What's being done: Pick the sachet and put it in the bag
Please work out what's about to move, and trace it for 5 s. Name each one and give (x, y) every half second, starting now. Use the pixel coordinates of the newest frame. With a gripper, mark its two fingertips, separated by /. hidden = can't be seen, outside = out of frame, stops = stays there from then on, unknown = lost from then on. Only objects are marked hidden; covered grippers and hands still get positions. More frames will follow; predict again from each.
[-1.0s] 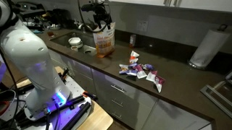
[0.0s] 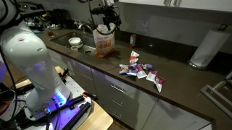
orange and white sachet: (134, 56) (134, 56) (134, 56) (134, 56) (134, 56) (134, 56) (134, 56) (134, 58) (134, 59) (132, 55) (131, 47)
gripper: (118, 31)/(110, 31) (128, 39)/(121, 37) (130, 42)/(122, 40) (131, 46)/(124, 44) (131, 53)/(124, 51) (131, 56)/(125, 54) (135, 54)/(130, 53) (138, 57)/(133, 55) (137, 59)/(134, 58) (135, 53)/(134, 53) (134, 45)/(133, 44)

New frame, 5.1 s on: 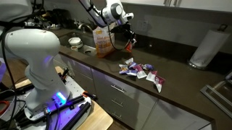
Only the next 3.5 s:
orange and white sachet: (130, 45) (123, 34) (113, 25) (105, 21) (100, 20) (98, 20) hidden hidden
gripper: (133, 43)/(133, 43) (127, 32)/(126, 32) (117, 22)/(116, 22) (110, 19)/(109, 19) (104, 19)/(103, 19) (103, 20)/(102, 20) (105, 21)/(100, 20) (111, 22)/(102, 19)

